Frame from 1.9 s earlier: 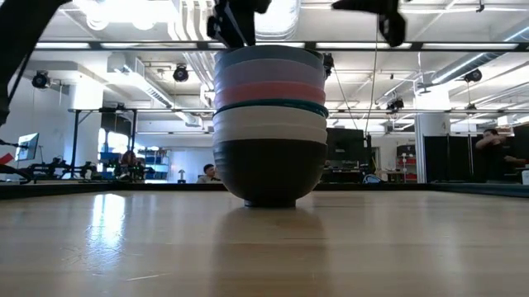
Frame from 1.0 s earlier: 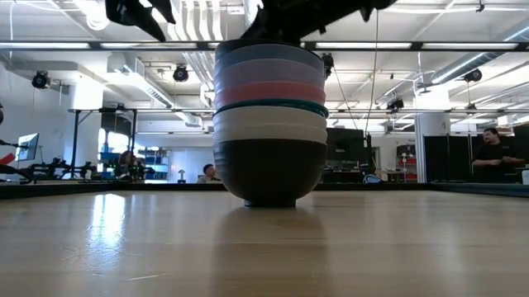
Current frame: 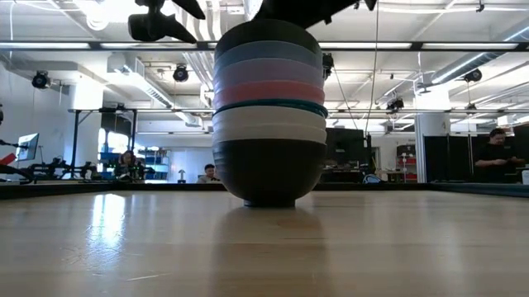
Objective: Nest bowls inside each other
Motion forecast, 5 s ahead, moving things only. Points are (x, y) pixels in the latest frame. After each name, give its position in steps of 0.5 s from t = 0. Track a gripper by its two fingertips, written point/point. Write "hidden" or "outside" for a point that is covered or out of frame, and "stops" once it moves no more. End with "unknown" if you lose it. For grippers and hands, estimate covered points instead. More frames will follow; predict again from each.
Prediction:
pale green bowl: hidden hidden hidden hidden hidden hidden hidden hidden (283, 0) (272, 8) (275, 42)
left gripper: (197, 43)/(206, 19) (195, 44)/(204, 21) (193, 42)/(203, 18) (195, 52)/(204, 29) (197, 57)/(207, 35) (197, 55)/(207, 32) (197, 54)/(207, 31) (199, 49)/(208, 25) (173, 42)/(180, 17) (170, 21)/(174, 0) (180, 30)/(182, 6)
right gripper: (246, 35)/(247, 28) (239, 35)/(237, 29) outside outside outside outside outside outside outside (279, 10)/(279, 0) (271, 31)/(270, 20)

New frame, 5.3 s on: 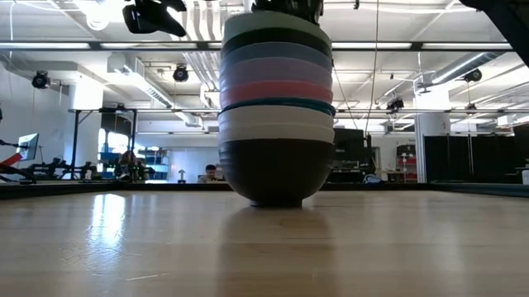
left gripper: (185, 35)/(187, 10) (185, 34)/(186, 8) (185, 33)/(185, 7) (184, 32)/(185, 6) (185, 33)/(185, 7) (186, 32)/(186, 6) (200, 33)/(199, 8) (221, 36)/(219, 12) (242, 39)/(240, 16) outside outside
right gripper: (266, 44)/(264, 31) (273, 44)/(271, 28) (279, 38)/(264, 13) (283, 25)/(269, 2) (295, 7)/(289, 0) (285, 9)/(285, 6) (280, 13)/(282, 8) (290, 7)/(292, 5) (300, 2)/(303, 1) outside outside

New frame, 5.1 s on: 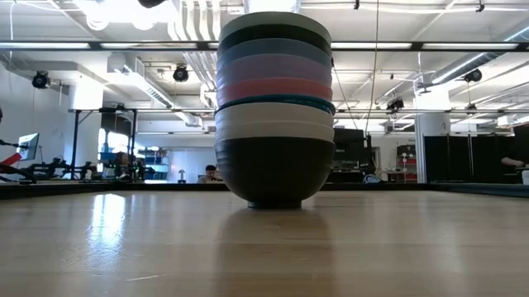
left gripper: outside outside outside (116, 6)/(101, 0) (130, 25)/(117, 7) (139, 67)/(131, 44) (142, 92)/(138, 70) (143, 95)/(139, 75) stops
right gripper: outside outside outside (450, 0)/(452, 0) (430, 8)/(432, 5) (416, 35)/(418, 30) (410, 52)/(412, 45) stops

